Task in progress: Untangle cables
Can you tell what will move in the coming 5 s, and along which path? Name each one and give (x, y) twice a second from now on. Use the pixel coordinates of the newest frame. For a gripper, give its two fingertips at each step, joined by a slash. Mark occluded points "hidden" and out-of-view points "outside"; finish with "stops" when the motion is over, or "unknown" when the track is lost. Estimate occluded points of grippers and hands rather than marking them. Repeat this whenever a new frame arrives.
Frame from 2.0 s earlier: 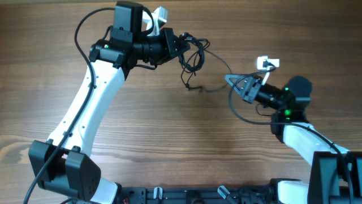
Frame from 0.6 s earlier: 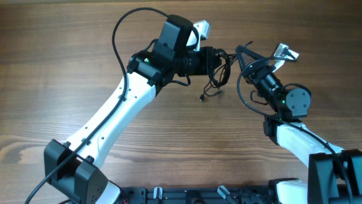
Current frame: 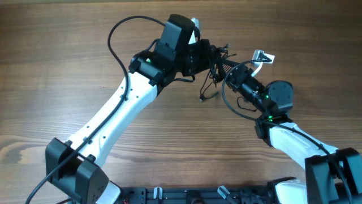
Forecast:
black tangled cables: (214, 69) (207, 64) (206, 60) (204, 57) (209, 59) (214, 60) (201, 45) (210, 52) (209, 43) (215, 53) (222, 71)
robot's left gripper: (218, 56)/(218, 56) (209, 48)/(209, 48) (200, 43)/(200, 43) (195, 42)/(195, 42) (200, 47)/(200, 47) (209, 49)/(209, 49) (192, 32)/(192, 31) (206, 39)/(206, 38) (209, 26)/(209, 26) (216, 52)/(216, 52) (214, 67)/(220, 63)
robot's right gripper: (217, 60)/(217, 60) (208, 72)/(215, 72) (192, 85)/(208, 76) (189, 88)/(206, 81) (202, 67)/(217, 68) (210, 70)/(210, 70) (201, 92)/(217, 92) (222, 82)/(233, 74) (206, 96)/(210, 93) (231, 77)/(227, 76) (235, 66)/(235, 66)

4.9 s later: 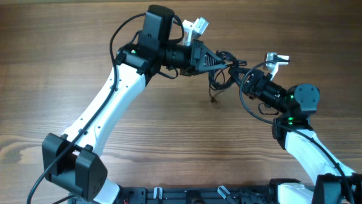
black tangled cables: (222, 71) (222, 73) (197, 59) (207, 63) (211, 67) (214, 80) (227, 74) (223, 78) (202, 70) (197, 69) (206, 72)
robot's left gripper: (224, 65)/(225, 65) (212, 71)/(229, 65) (184, 46)/(185, 46) (209, 58)/(209, 57) (205, 64)/(205, 64) (211, 83)/(211, 83) (202, 81)/(217, 86) (199, 70)/(219, 66) (210, 74)/(210, 74) (190, 59)/(190, 59) (204, 67)/(205, 67)
robot's right gripper: (231, 69)/(231, 69) (229, 70)/(229, 71) (218, 75)/(226, 80) (208, 70)/(220, 65) (231, 66)/(232, 66) (223, 89)/(228, 75) (231, 74)/(231, 74) (227, 81)/(227, 81) (219, 85)/(219, 85) (225, 78)/(230, 76) (224, 80)/(228, 75)

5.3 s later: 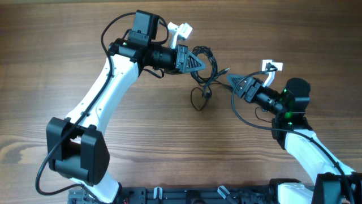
black tangled cables: (206, 71) (203, 69) (205, 79) (205, 82) (206, 79) (208, 81) (203, 79) (196, 75) (200, 84) (204, 92) (205, 102)
robot's left gripper: (204, 66)/(204, 66) (203, 62)/(203, 61) (203, 65)/(203, 65) (201, 66)/(201, 66) (204, 65)/(204, 65) (199, 64)/(199, 64) (216, 68)/(216, 68) (190, 58)/(190, 58) (186, 52)/(186, 52) (194, 83)/(194, 83) (204, 91)/(204, 91)
robot's right gripper: (228, 76)/(233, 77) (208, 81)/(218, 73) (252, 57)/(253, 57) (244, 77)/(247, 96) (233, 74)/(231, 92) (264, 53)/(264, 53) (222, 64)/(222, 64) (236, 50)/(237, 57) (257, 50)/(264, 61) (237, 94)/(237, 93) (232, 90)/(239, 75)

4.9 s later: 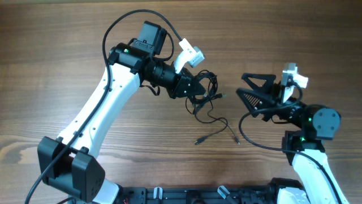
black tangled cables: (208, 99) (192, 115) (198, 111) (200, 102) (200, 94) (204, 100) (203, 100) (203, 100) (203, 99) (202, 98) (200, 94)
robot's left gripper: (204, 91)/(204, 91) (189, 102)/(189, 102) (195, 97)/(195, 97) (200, 97)/(200, 98) (197, 74)/(197, 74) (206, 84)/(206, 84) (206, 82)/(206, 82) (203, 77)/(203, 77) (205, 79)/(205, 79) (209, 82)/(209, 82) (184, 64)/(184, 64)
robot's right gripper: (238, 89)/(243, 76) (211, 91)/(221, 79) (209, 87)/(215, 87) (205, 78)/(208, 82) (203, 80)/(207, 83) (209, 70)/(212, 74) (208, 72)/(210, 76) (207, 66)/(209, 70) (207, 65)/(210, 69) (202, 61)/(204, 65) (212, 65)/(213, 65)

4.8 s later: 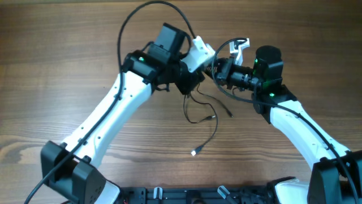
black tangled cables: (200, 96) (198, 90) (197, 84) (198, 83) (200, 87) (206, 88) (210, 89) (208, 89) (205, 89) (202, 81) (173, 77)
robot's left gripper: (204, 77)/(204, 77) (178, 60)/(178, 60) (194, 72)/(194, 72) (199, 79)/(199, 79) (204, 82)/(204, 82) (203, 86)/(203, 86) (206, 85)/(206, 85) (213, 91)/(213, 91) (203, 83)/(203, 84) (201, 54)/(201, 54) (180, 43)/(180, 43)
robot's right gripper: (200, 66)/(200, 66) (234, 59)/(235, 59) (210, 61)/(210, 62) (204, 59)/(204, 60) (241, 34)/(241, 34) (226, 54)/(232, 55) (219, 68)/(219, 60) (211, 54)/(216, 55) (247, 59)/(251, 61) (222, 69)/(222, 71) (264, 61)/(264, 60)

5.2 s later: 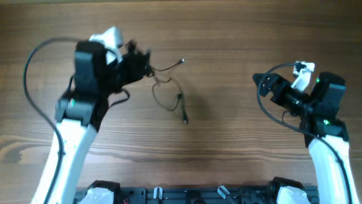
black tangled cables: (154, 76) (169, 86) (166, 84) (175, 93) (182, 108) (182, 108) (182, 108) (182, 108) (182, 109) (181, 107) (179, 105)
robot's left gripper: (146, 56)/(146, 56) (165, 85)/(165, 85) (163, 81)/(163, 81) (145, 88)/(148, 91) (150, 98)/(152, 103) (153, 113)/(152, 93) (152, 99)/(151, 90) (154, 100)/(153, 91) (158, 98)/(158, 97) (162, 74)/(162, 74) (178, 98)/(182, 97)
robot's right gripper: (255, 76)/(271, 85) (197, 91)/(202, 97) (170, 84)/(171, 92) (191, 89)/(192, 89) (191, 102)/(191, 101) (191, 102)/(192, 101) (191, 102)/(192, 102) (191, 102)/(192, 102) (192, 104)/(192, 103) (193, 104)/(194, 104) (188, 108)/(189, 108)

